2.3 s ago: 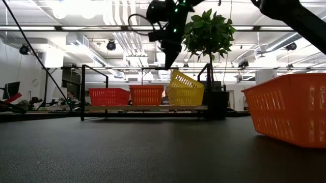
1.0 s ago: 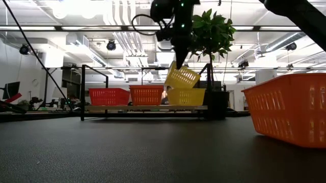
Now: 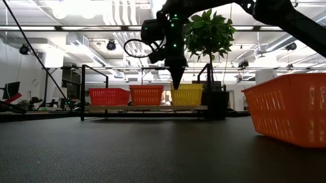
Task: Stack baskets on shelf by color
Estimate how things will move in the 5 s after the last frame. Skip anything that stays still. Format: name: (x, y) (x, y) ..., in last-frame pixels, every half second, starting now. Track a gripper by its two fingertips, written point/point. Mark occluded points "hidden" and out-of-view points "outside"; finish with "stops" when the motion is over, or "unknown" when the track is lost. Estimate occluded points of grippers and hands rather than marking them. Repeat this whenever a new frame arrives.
right gripper: (176, 89)/(177, 88) (175, 89)/(177, 87) (175, 88)/(177, 87) (175, 87)/(177, 86) (175, 84)/(177, 83) (170, 64)/(171, 62) (159, 34)/(160, 32) (158, 29)/(156, 25) (170, 26)/(168, 22) (182, 22)/(180, 18) (188, 23)/(187, 20)

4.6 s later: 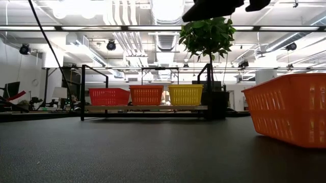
red plastic basket: hidden hidden (33, 49) (123, 18) (118, 71) (114, 77) (111, 84) (111, 92) (111, 95) stops
left gripper: outside outside outside outside (116, 64)/(117, 63) (112, 71)/(113, 70) (111, 76)/(113, 75) (114, 77)/(117, 75) (117, 82)/(121, 79) (122, 83)/(125, 81) (128, 77)/(131, 75)
right gripper: (184, 22)/(182, 18) (190, 24)/(188, 20) (196, 25)/(194, 22) (206, 22)/(205, 19) (218, 21)/(216, 17) (217, 20)/(216, 16) (217, 19)/(216, 16) (218, 20)/(216, 17) (219, 22)/(217, 18) stops

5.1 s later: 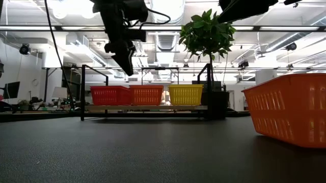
orange plastic basket: (295, 109) (295, 109) (295, 109) (295, 109) (295, 109) (295, 109) (295, 109) (295, 109) (295, 109) (279, 109) (259, 110)
left gripper: (129, 76)/(132, 74) (137, 85)/(139, 83) (143, 75)/(145, 74) (161, 42)/(163, 40) (146, 22)/(148, 19) (140, 22)/(141, 18) (135, 26)/(137, 22) (135, 26)/(138, 22) (136, 25)/(138, 21) (137, 23)/(139, 18) (138, 20)/(140, 15)
right gripper: (220, 23)/(218, 19) (219, 23)/(218, 19) (222, 23)/(217, 19) (228, 23)/(214, 20) (220, 23)/(200, 19) (212, 35)/(195, 20) (205, 50)/(193, 22) (206, 50)/(194, 22) (230, 39)/(211, 18) (225, 54)/(209, 39) (214, 76)/(203, 68)

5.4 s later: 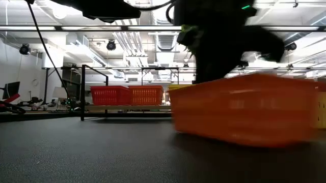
orange plastic basket: (243, 110) (177, 110) (177, 110) (177, 110) (177, 110) (177, 110) (172, 109) (168, 86) (159, 54) (148, 64) (147, 74)
right gripper: (205, 94)/(199, 90) (191, 69)/(179, 65) (189, 24)/(154, 18) (182, 36)/(140, 20) (174, 56)/(158, 24) (172, 88)/(161, 48) (159, 101)/(160, 95) (158, 78)/(159, 76) (152, 48)/(154, 46) (141, 59)/(143, 58) (141, 69)/(142, 67)

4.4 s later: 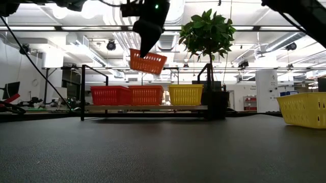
orange plastic basket: (148, 62) (147, 73) (149, 79) (149, 79) (149, 88) (149, 93) stops
right gripper: (142, 57)/(143, 56) (140, 67)/(142, 65) (143, 75)/(145, 74) (142, 72)/(144, 68) (142, 77)/(143, 75) (142, 72)/(144, 70) (163, 57)/(164, 55) (196, 30)/(195, 28) (232, 34)/(226, 32) (264, 63)/(255, 61) (296, 92)/(284, 90)

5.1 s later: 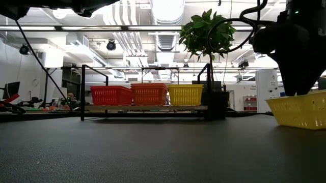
yellow plastic basket: (307, 110) (310, 106) (309, 105) (305, 104) (297, 104) (289, 104) (243, 81) (170, 44) (181, 70) (185, 77) (184, 83)
right gripper: (302, 98)/(289, 96) (295, 106)/(285, 105) (289, 109)/(282, 108) (285, 109)/(281, 107) (279, 106)/(278, 104) (272, 104)/(274, 101) (235, 80)/(237, 78) (176, 42)/(178, 40) (185, 68)/(186, 66) (189, 75)/(190, 73) (187, 75)/(189, 72)

